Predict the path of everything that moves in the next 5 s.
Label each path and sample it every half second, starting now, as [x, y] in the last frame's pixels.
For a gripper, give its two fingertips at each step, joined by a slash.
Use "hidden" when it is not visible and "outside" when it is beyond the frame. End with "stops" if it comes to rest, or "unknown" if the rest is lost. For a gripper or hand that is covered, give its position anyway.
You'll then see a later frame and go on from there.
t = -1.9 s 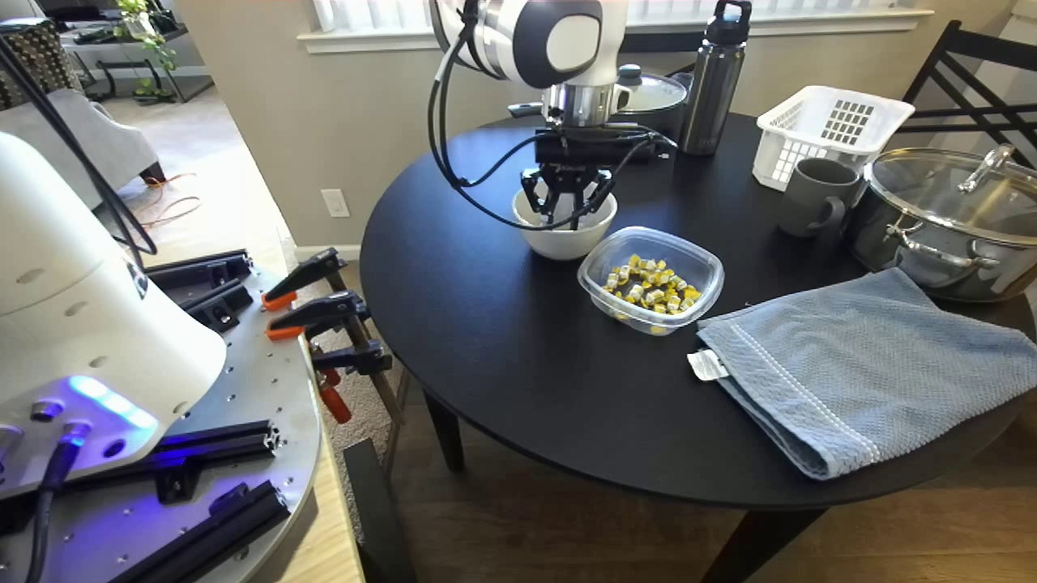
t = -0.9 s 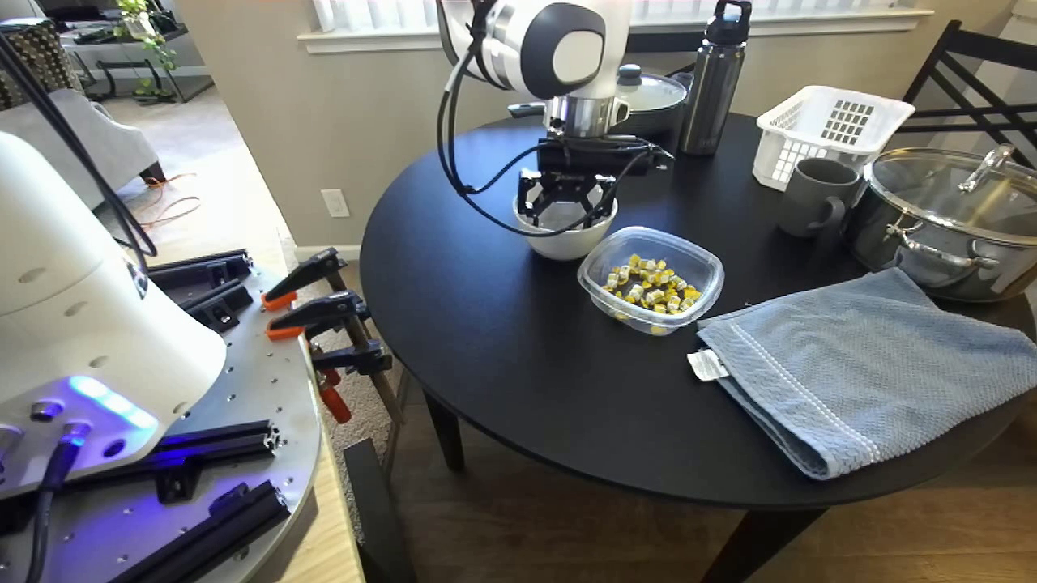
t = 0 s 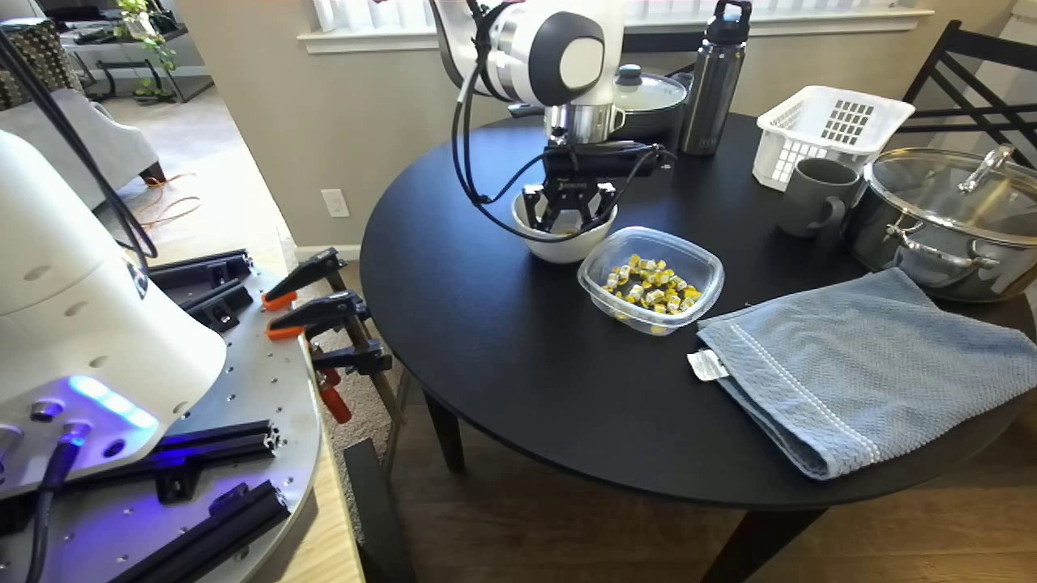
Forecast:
white bowl: [564, 225] [561, 225] [560, 227] [561, 230] [562, 234] [559, 242] [553, 249] [555, 248] [559, 245] [556, 243] [553, 236]
gripper: [581, 250]/[547, 251] [575, 253]/[568, 253] [572, 254]/[571, 254] [569, 258]/[569, 258] [564, 268]/[564, 268] [568, 275]/[551, 276] [575, 272]/[531, 274] [578, 260]/[523, 263] [576, 249]/[524, 256] [573, 237]/[523, 251] [576, 240]/[529, 259]

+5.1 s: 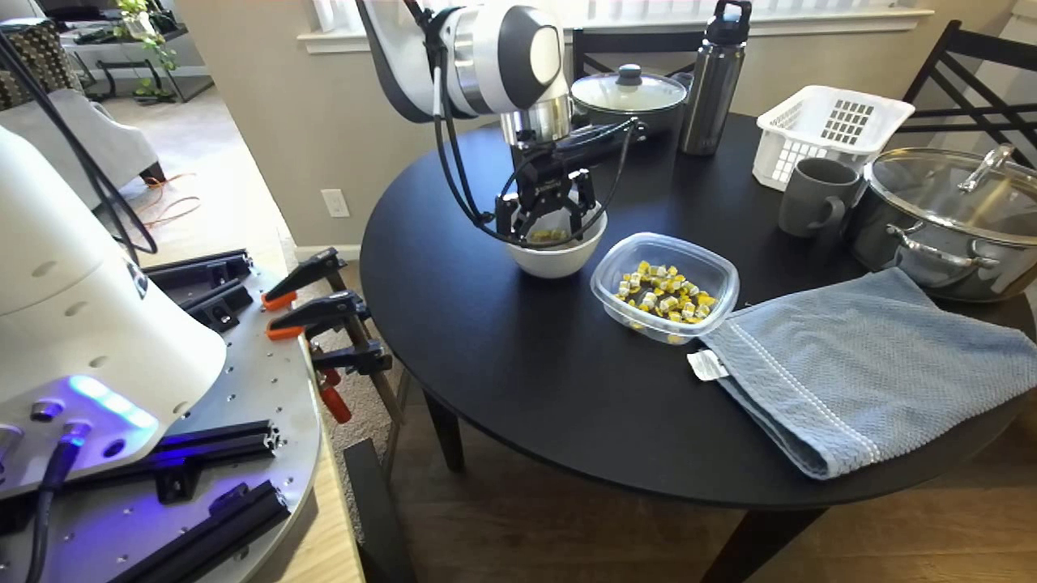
a few gold-wrapped candies: [551, 240] [554, 244] [554, 246] [552, 245] [552, 242] [558, 235] [571, 216] [605, 185] [655, 188] [667, 231] [666, 284]
gripper: [576, 241]/[528, 260] [575, 235]/[528, 255] [580, 235]/[533, 255] [579, 239]/[532, 258] [566, 245]/[537, 257] [559, 249]/[551, 252] [578, 221]/[568, 224] [604, 191]/[594, 193] [665, 200]/[652, 203] [676, 234]/[663, 236] [691, 229]/[656, 236]

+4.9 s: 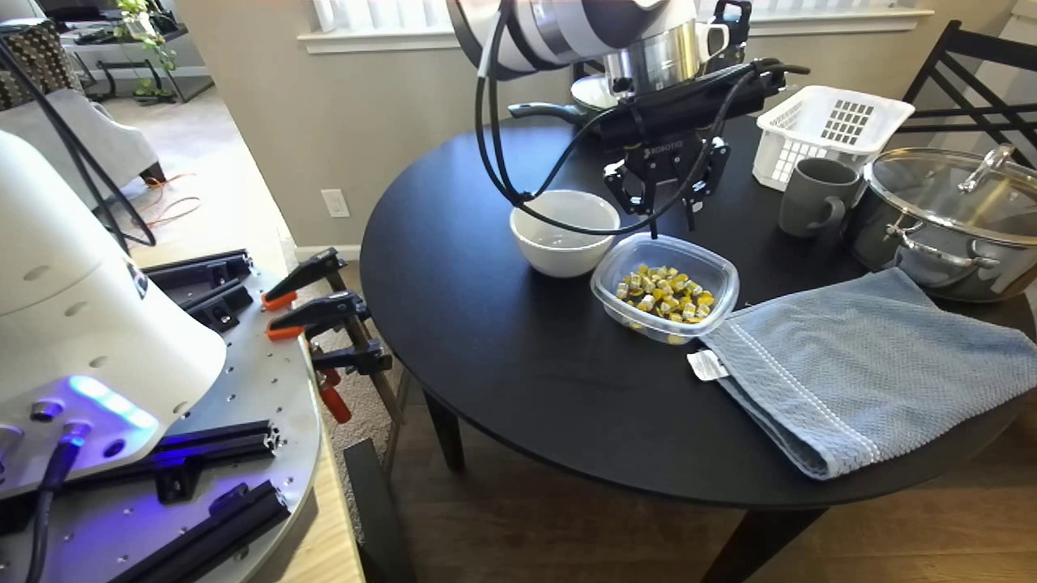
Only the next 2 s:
gripper: [688, 230]/[658, 236] [692, 221]/[630, 233] [673, 200]/[605, 206] [676, 171]/[601, 174] [675, 170]/[600, 174]

